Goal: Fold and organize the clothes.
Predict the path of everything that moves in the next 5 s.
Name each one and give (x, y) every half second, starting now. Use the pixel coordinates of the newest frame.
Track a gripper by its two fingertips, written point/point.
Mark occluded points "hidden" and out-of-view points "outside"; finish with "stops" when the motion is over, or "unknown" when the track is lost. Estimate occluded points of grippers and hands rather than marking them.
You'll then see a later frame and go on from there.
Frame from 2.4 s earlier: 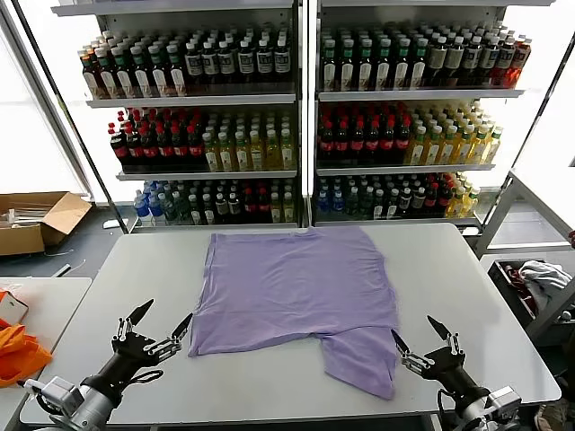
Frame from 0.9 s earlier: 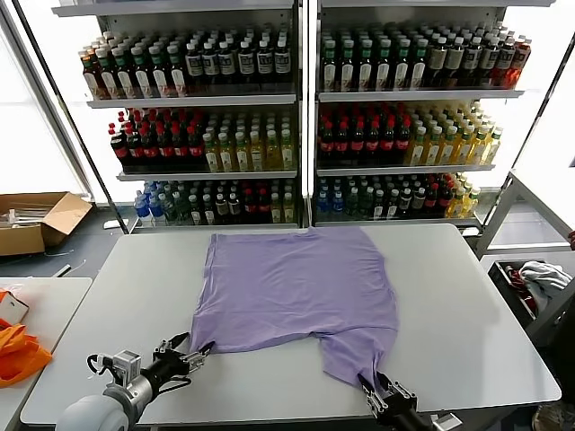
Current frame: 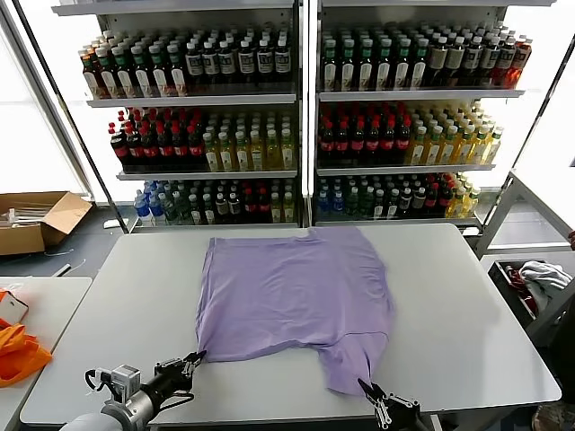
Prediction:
purple T-shirt: (298, 301) (304, 318) (303, 318) (301, 304) (299, 299) (297, 297) (297, 297) (297, 297) (297, 298) (295, 299) (294, 307)
robot's left gripper: (204, 350)/(206, 351) (195, 359)/(198, 360) (192, 361)/(195, 362) (200, 333)/(202, 334) (198, 310)/(200, 311) (194, 302)/(207, 309) (183, 306)/(213, 319) (188, 318)/(219, 328) (189, 316)/(215, 319) (197, 324)/(205, 324) (194, 334)/(196, 334)
robot's right gripper: (367, 390)/(364, 392) (394, 398)/(392, 400) (398, 346)/(395, 347) (382, 306)/(379, 306) (369, 292)/(367, 293) (379, 289)/(367, 293) (411, 297)/(379, 303) (410, 326)/(377, 332) (389, 336)/(370, 339) (379, 341)/(376, 342) (384, 357)/(382, 358)

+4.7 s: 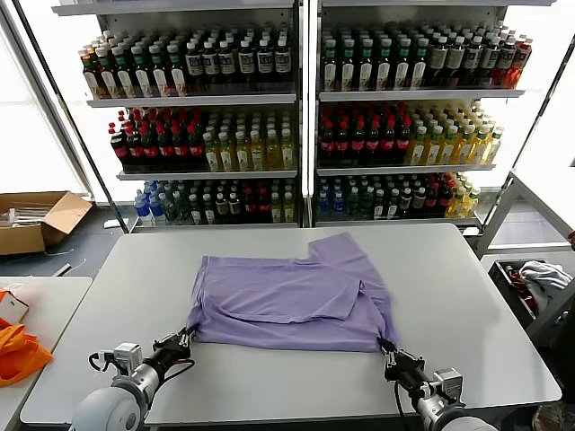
purple T-shirt: (295, 300) (294, 313) (294, 334) (290, 348) stops
robot's left gripper: (197, 326)/(199, 326) (193, 340)/(195, 340) (179, 362)/(181, 363) (160, 373)/(174, 374) (151, 339)/(185, 346) (169, 304)/(199, 313) (169, 289)/(197, 295) (178, 292)/(205, 297) (195, 300)/(207, 303) (206, 302)/(207, 302) (201, 289)/(202, 289)
robot's right gripper: (380, 345)/(378, 345) (388, 370)/(385, 370) (392, 397)/(390, 397) (402, 367)/(383, 373) (411, 303)/(379, 316) (388, 266)/(362, 276) (361, 261)/(336, 269) (350, 264)/(331, 269) (340, 273)/(335, 274) (341, 267)/(339, 268) (343, 262)/(341, 262)

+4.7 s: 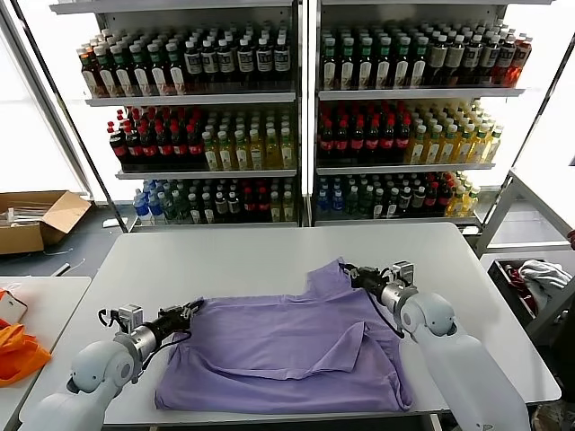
purple T-shirt: (290, 348) (288, 347) (287, 358) (288, 371) (289, 377) (289, 376) (290, 376) (290, 376) (281, 373) (255, 364) (202, 348)
robot's left gripper: (203, 299)/(204, 299) (201, 284)/(203, 284) (196, 298)/(197, 299) (186, 341)/(188, 342) (170, 352)/(183, 359) (150, 348)/(187, 355) (144, 374)/(182, 369) (169, 380)/(185, 376) (181, 371)/(184, 370) (136, 333)/(139, 333) (111, 290)/(113, 290)
robot's right gripper: (341, 263)/(339, 263) (349, 268)/(347, 269) (374, 301)/(372, 301) (382, 356)/(380, 356) (409, 340)/(395, 344) (468, 317)/(434, 320) (478, 319)/(442, 322) (479, 321)/(443, 323) (478, 317)/(442, 318) (480, 311)/(444, 313) (476, 312)/(440, 315)

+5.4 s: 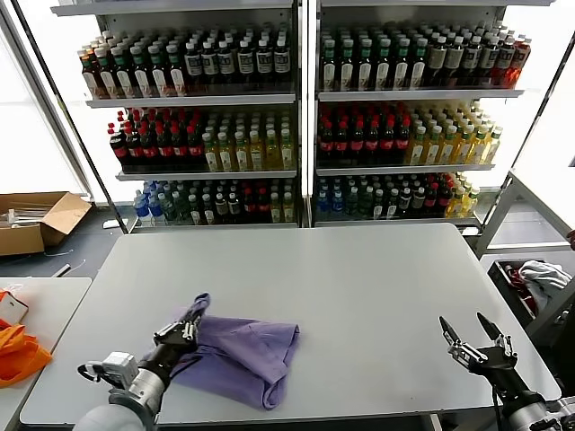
purple T-shirt: (230, 356) (242, 359) (255, 362) (260, 363) (260, 364) (261, 364) (262, 364) (263, 365) (256, 358) (195, 338) (126, 319)
robot's left gripper: (205, 307)/(207, 307) (271, 322)/(273, 322) (297, 340)/(299, 340) (297, 353)/(300, 354) (282, 347)/(304, 355) (214, 309)/(247, 319) (205, 313)/(236, 320) (219, 328)/(238, 333) (230, 333)/(232, 334) (159, 305)/(162, 305) (63, 276)/(66, 275)
robot's right gripper: (473, 319)/(438, 322) (475, 323)/(439, 326) (476, 320)/(440, 322) (469, 315)/(434, 318) (470, 312)/(434, 315) (461, 313)/(427, 317) (464, 315)/(429, 319) (463, 319)/(428, 323) (462, 316)/(427, 320) (455, 314)/(421, 319) (455, 313)/(421, 317)

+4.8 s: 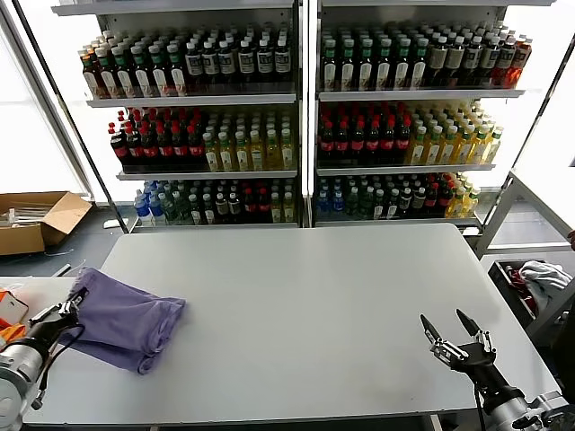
purple T-shirt: (123, 321) (129, 317) (187, 319) (258, 323) (275, 333) (281, 337) (289, 337) (303, 337) (316, 337) stops
robot's left gripper: (84, 289)/(87, 288) (105, 275)/(108, 275) (259, 323)/(261, 322) (291, 297)/(294, 296) (275, 292)/(294, 290) (244, 292)/(272, 288) (238, 298)/(265, 294) (227, 299)/(254, 293) (226, 292)/(253, 286) (220, 291)/(247, 285) (215, 295)/(242, 289)
robot's right gripper: (453, 313)/(419, 318) (460, 316)/(425, 320) (465, 320)/(429, 324) (459, 320)/(424, 324) (412, 323)/(379, 330) (343, 332)/(314, 339) (320, 341)/(307, 343) (335, 339)/(332, 340) (370, 327)/(362, 330) (366, 298)/(338, 306) (317, 329)/(285, 341)

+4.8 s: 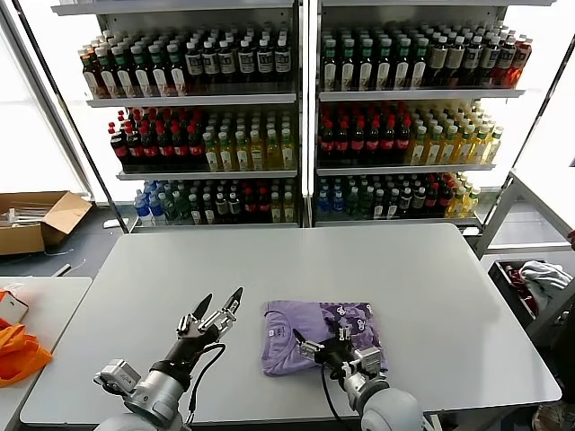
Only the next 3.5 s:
robot's left gripper: (215, 294)/(243, 288) (214, 292)/(242, 287) (200, 281)/(229, 279) (182, 273)/(214, 273) (164, 271)/(198, 273) (156, 268)/(190, 271) (146, 268)/(182, 272) (146, 270)/(184, 276)
robot's right gripper: (326, 322)/(294, 332) (331, 298)/(298, 309) (432, 262)/(394, 268) (466, 273)/(427, 277) (472, 283)/(432, 287) (478, 284)/(437, 288) (482, 284)/(442, 288) (487, 285)/(446, 291)

